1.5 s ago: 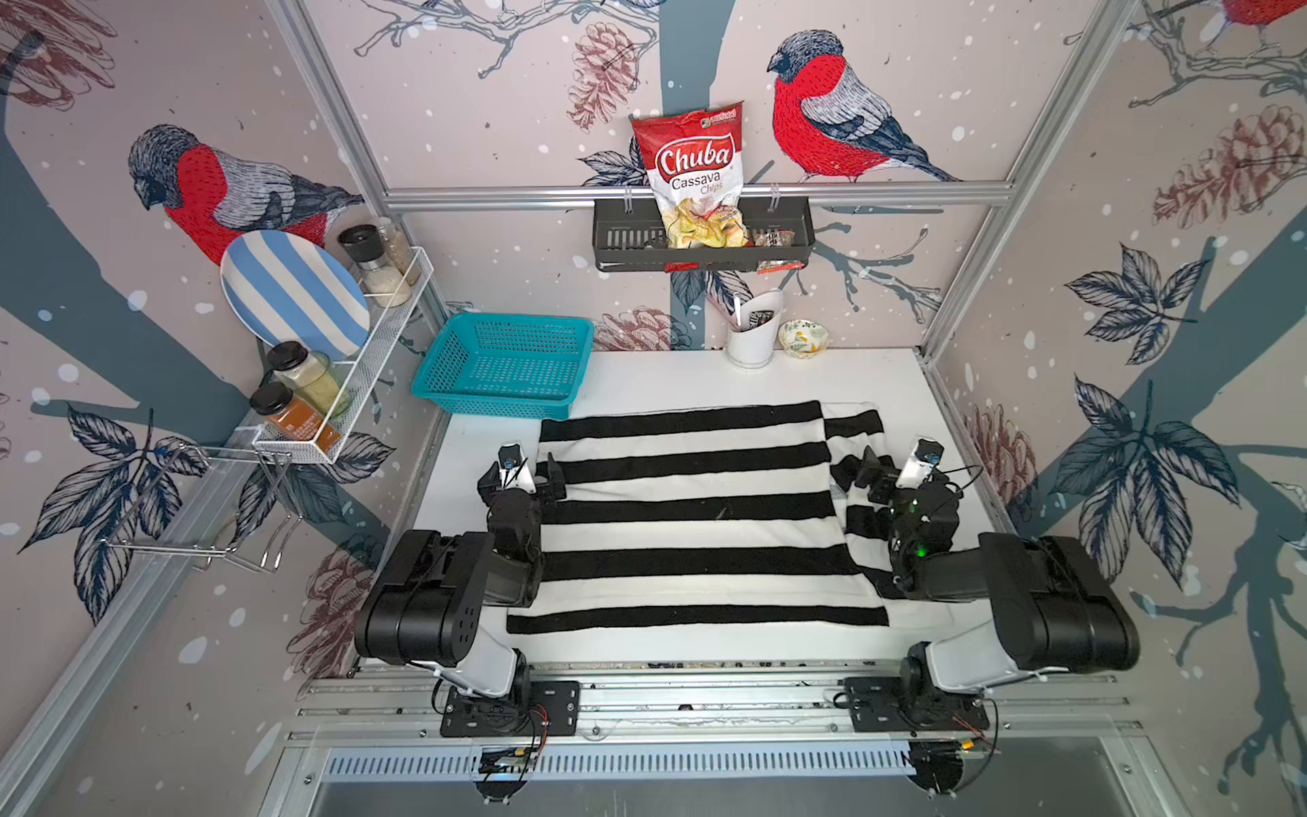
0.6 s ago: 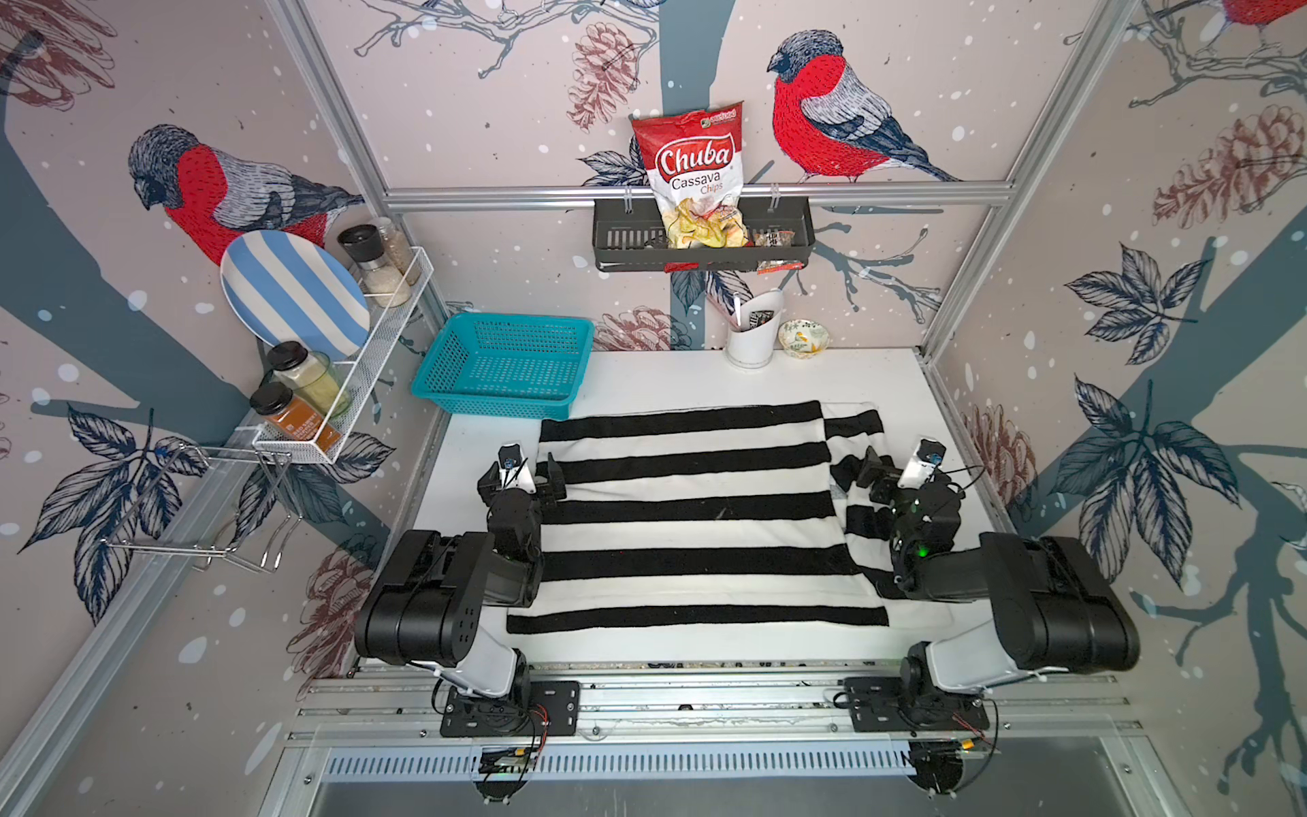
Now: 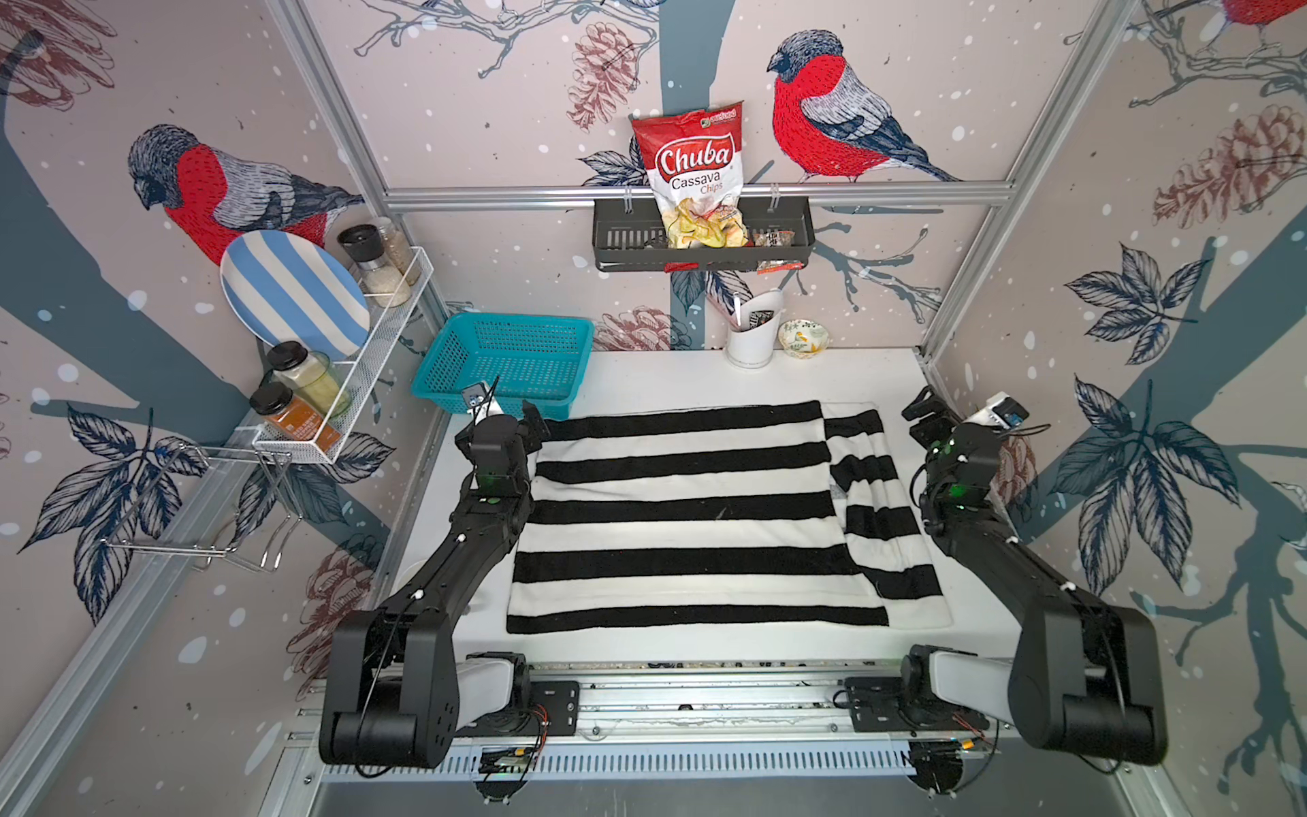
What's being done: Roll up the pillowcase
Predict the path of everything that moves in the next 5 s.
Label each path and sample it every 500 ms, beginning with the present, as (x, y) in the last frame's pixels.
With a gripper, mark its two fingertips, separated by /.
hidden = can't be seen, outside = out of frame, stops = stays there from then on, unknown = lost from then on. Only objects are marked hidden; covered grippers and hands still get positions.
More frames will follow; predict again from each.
black and white striped pillowcase: (721, 519) (721, 519) (721, 519) (721, 519) (721, 519) (721, 519) (721, 519) (721, 517) (721, 502) (719, 466) (719, 449)
robot's left gripper: (478, 422)/(524, 403) (522, 433)/(548, 422) (539, 431)/(558, 423) (544, 426)/(554, 423) (548, 423)/(549, 423) (551, 424)/(552, 423) (552, 423)/(553, 423) (550, 421)/(551, 421) (531, 398)/(532, 398) (534, 342)/(535, 342) (530, 357)/(531, 357)
robot's right gripper: (925, 387)/(962, 421) (885, 385)/(922, 414) (881, 389)/(918, 418) (879, 391)/(916, 420) (885, 384)/(916, 409) (867, 394)/(887, 410) (861, 394)/(876, 404) (871, 406)/(873, 407) (899, 377)/(900, 378) (902, 327)/(903, 327) (911, 356)/(912, 357)

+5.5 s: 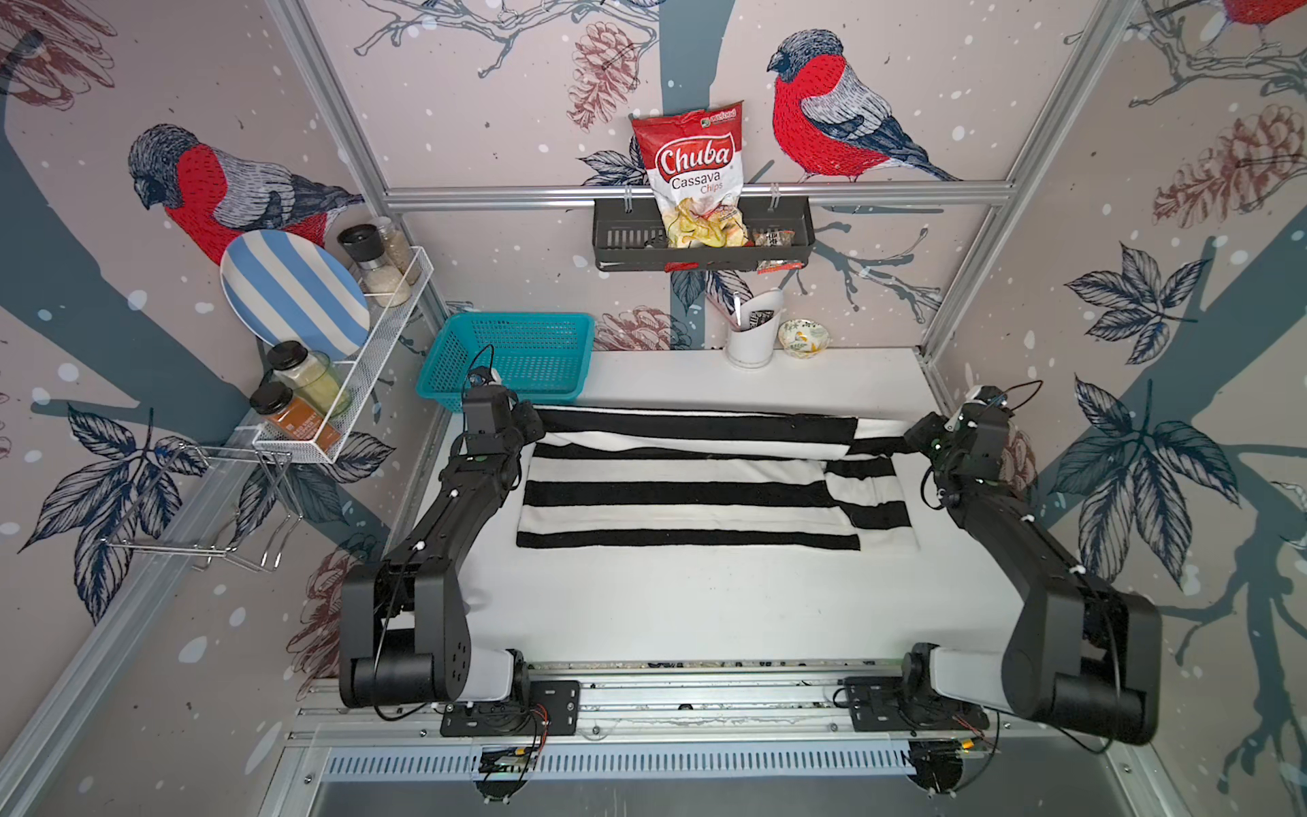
black and white striped pillowcase: (717, 480) (715, 490) (714, 493) (713, 494) (713, 495) (713, 496) (713, 496) (713, 495) (713, 493) (729, 482) (755, 466)
robot's left gripper: (521, 412)/(522, 411) (512, 441)/(513, 440) (507, 451)/(507, 450) (509, 491)/(510, 490) (506, 502)/(514, 496) (495, 483)/(521, 465) (536, 480)/(558, 465) (521, 511)/(543, 493) (554, 498)/(556, 497) (599, 542)/(603, 539) (639, 532)/(662, 518)
robot's right gripper: (926, 419)/(927, 419) (935, 448)/(936, 449) (938, 464)/(939, 465) (932, 489)/(933, 490) (930, 505)/(937, 514) (897, 479)/(927, 504) (839, 483)/(869, 499) (842, 481)/(872, 498) (795, 498)/(814, 507) (828, 430)/(843, 442) (832, 377)/(852, 393)

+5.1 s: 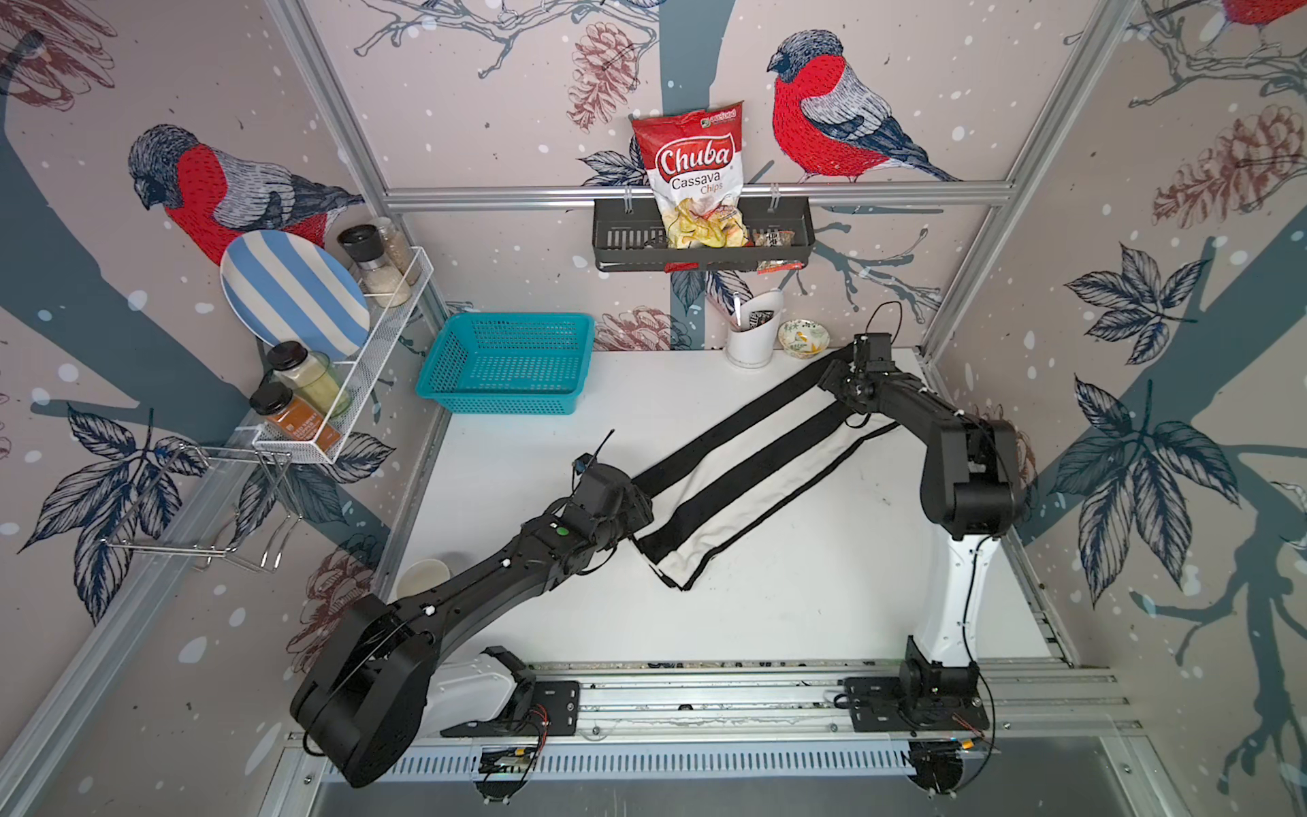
robot's left gripper: (624, 516)/(649, 502) (599, 504)/(620, 494) (601, 500)/(617, 493) (600, 502)/(620, 492) (609, 500)/(614, 498) (606, 475)/(607, 475) (631, 454)/(632, 454) (651, 448)/(651, 448) (647, 462)/(647, 462) (646, 456)/(647, 456) (631, 459)/(632, 459)
robot's right gripper: (822, 378)/(846, 394) (731, 446)/(766, 446) (642, 564)/(669, 537) (641, 574)/(660, 554) (649, 565)/(651, 564) (630, 561)/(632, 559) (663, 532)/(665, 531) (687, 519)/(689, 518) (685, 532)/(686, 531) (692, 521)/(694, 520) (647, 542)/(648, 541)

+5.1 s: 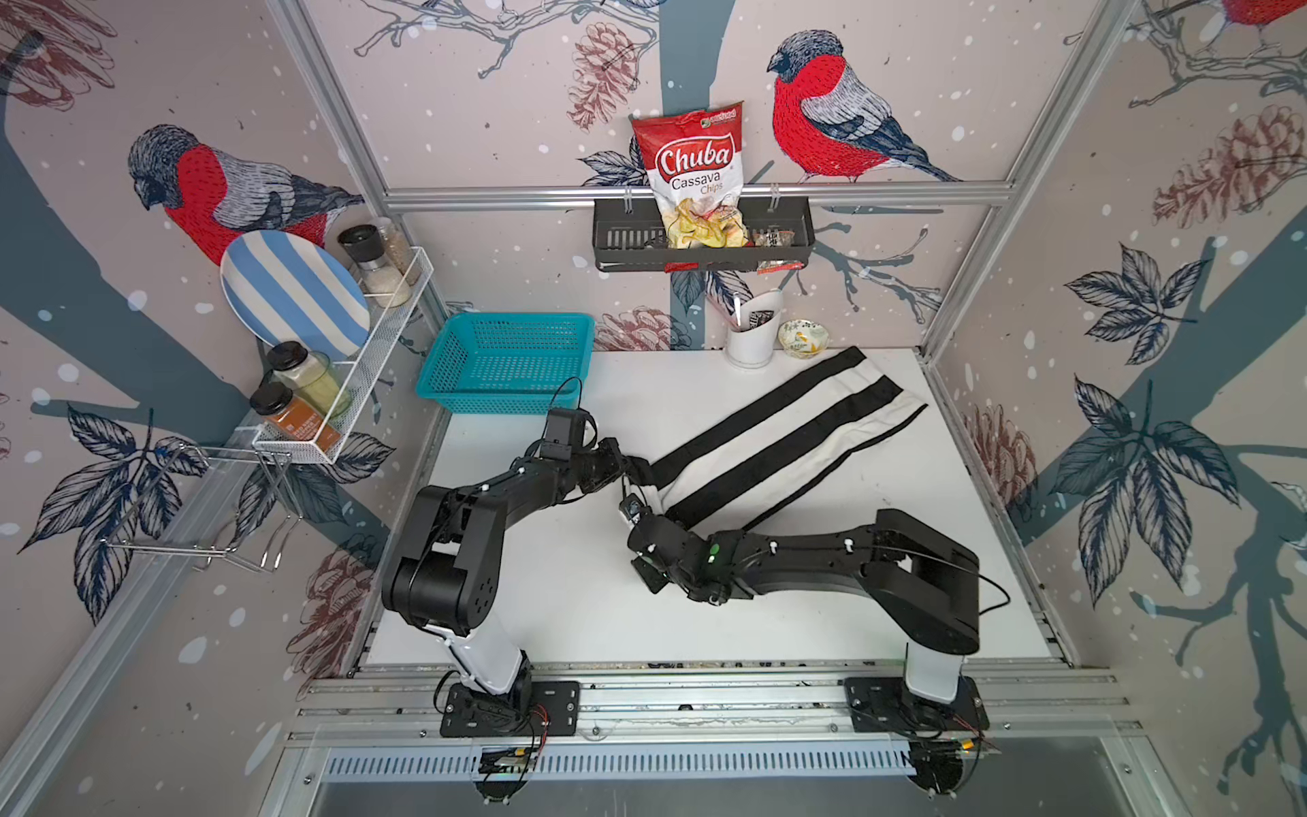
robot's left gripper: (629, 462)/(629, 462) (625, 470)/(625, 469) (624, 473)/(625, 473) (637, 455)/(637, 455) (647, 456)/(648, 456) (641, 467)/(645, 463) (632, 478)/(650, 461) (645, 479)/(661, 464) stops
robot's right gripper: (641, 548)/(645, 545) (621, 585)/(642, 565) (645, 566)/(646, 565) (684, 530)/(686, 529) (706, 524)/(709, 523) (700, 539)/(703, 538) (698, 537)/(701, 535) (698, 537)/(701, 535) (680, 541)/(703, 526) (674, 550)/(696, 532) (689, 536)/(692, 534)

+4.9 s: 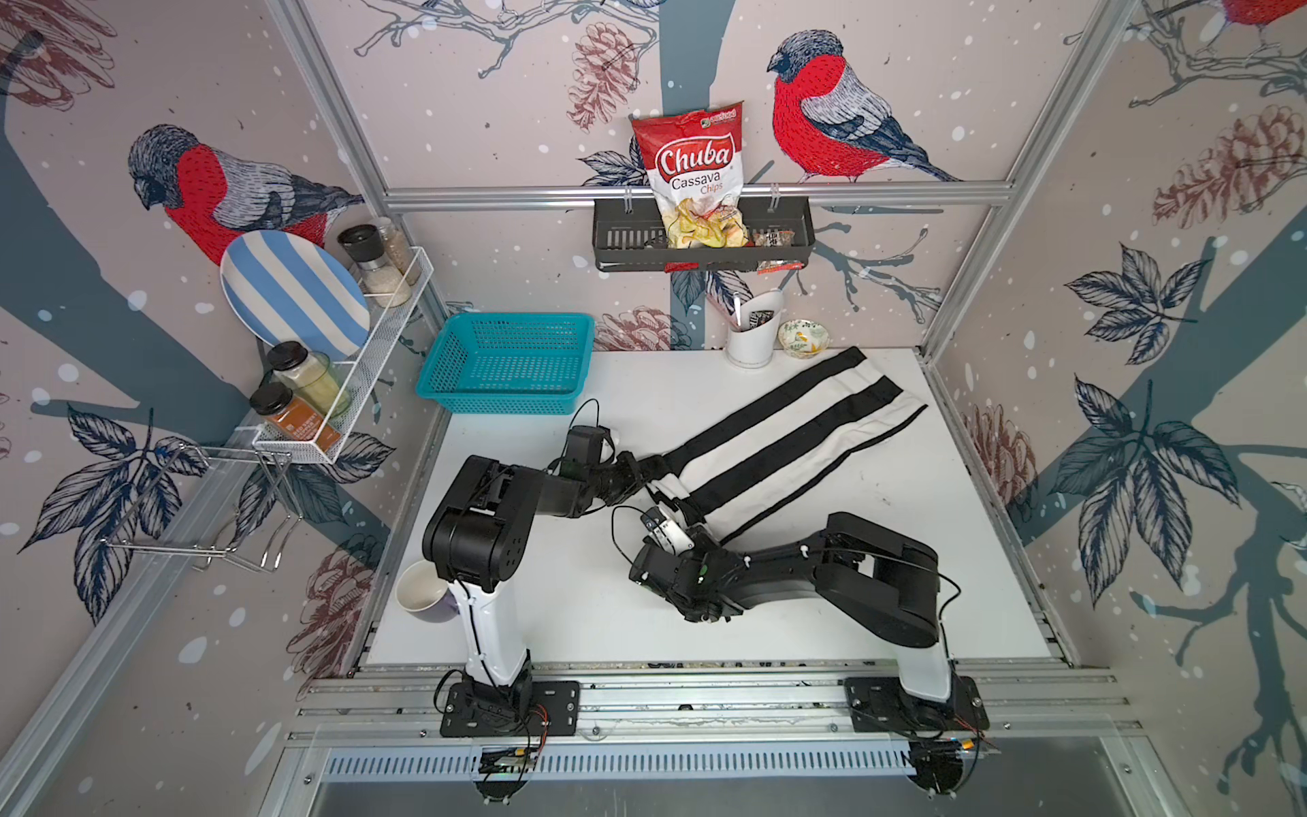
robot's left gripper: (652, 476)/(655, 474) (608, 449)/(638, 426) (592, 464)/(620, 444) (646, 482)/(667, 467) (667, 470)/(683, 458) (675, 469)/(690, 458) (677, 468)/(692, 457) (677, 468)/(693, 457) (664, 449)/(691, 432) (653, 475)/(682, 458) (679, 479)/(693, 469)
robot's right gripper: (691, 535)/(692, 534) (671, 543)/(674, 541) (698, 532)/(701, 531) (699, 530)/(702, 530) (703, 529)/(706, 529) (703, 507)/(735, 502) (677, 518)/(696, 507) (689, 529)/(714, 513) (692, 527)/(696, 525) (700, 522)/(703, 522) (702, 520)/(704, 521)

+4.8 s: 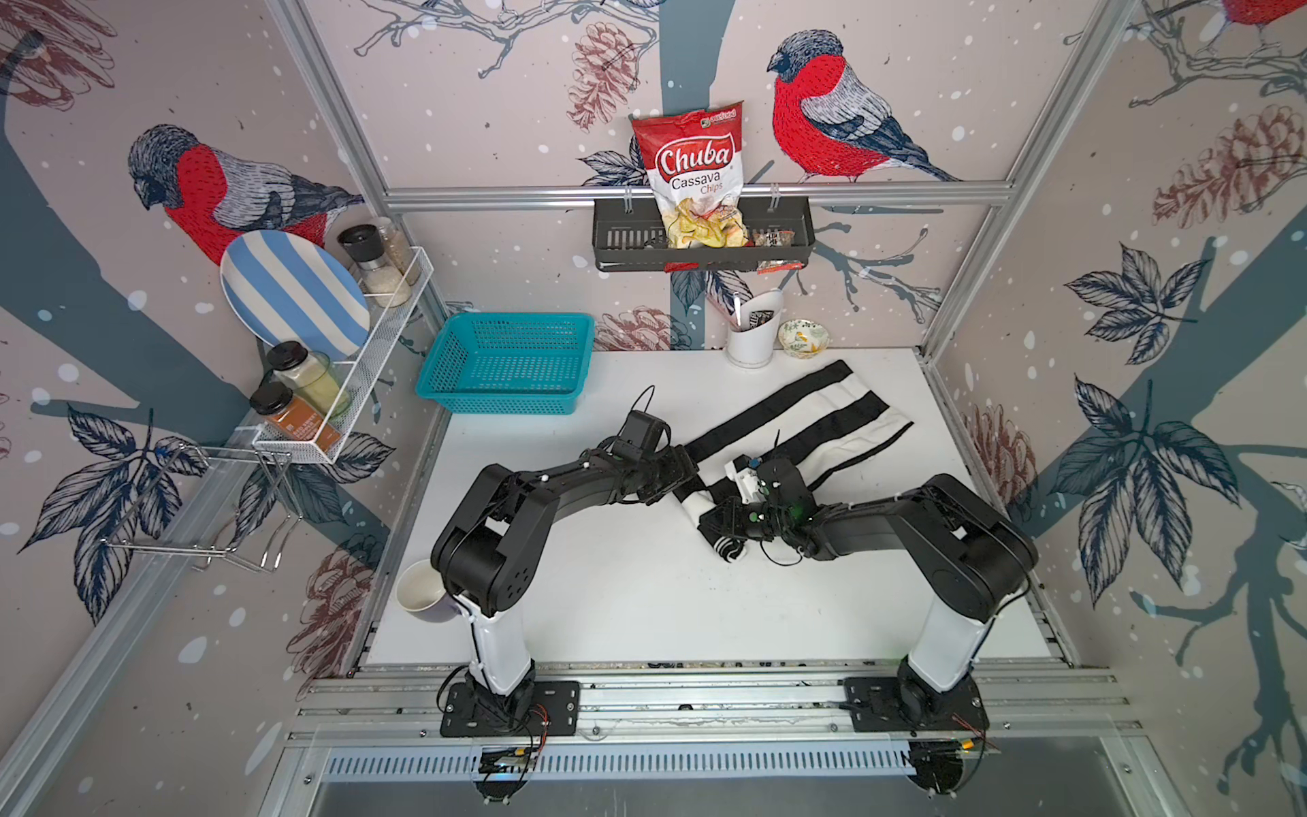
robot's left gripper: (671, 486)/(697, 468) (682, 477)/(690, 472) (682, 477)/(690, 473) (682, 478)/(691, 473) (646, 455)/(676, 440) (656, 468)/(683, 457) (667, 474)/(693, 464) (668, 473)/(693, 464) (668, 473)/(693, 464) (648, 456)/(680, 445) (641, 465)/(671, 456)
robot's right gripper: (701, 521)/(704, 521) (702, 513)/(719, 514) (695, 511)/(724, 497) (706, 522)/(709, 519) (679, 530)/(683, 529) (701, 513)/(704, 513) (709, 508)/(713, 509) (692, 501)/(736, 489) (694, 527)/(717, 508) (691, 526)/(695, 523) (697, 514)/(699, 513)

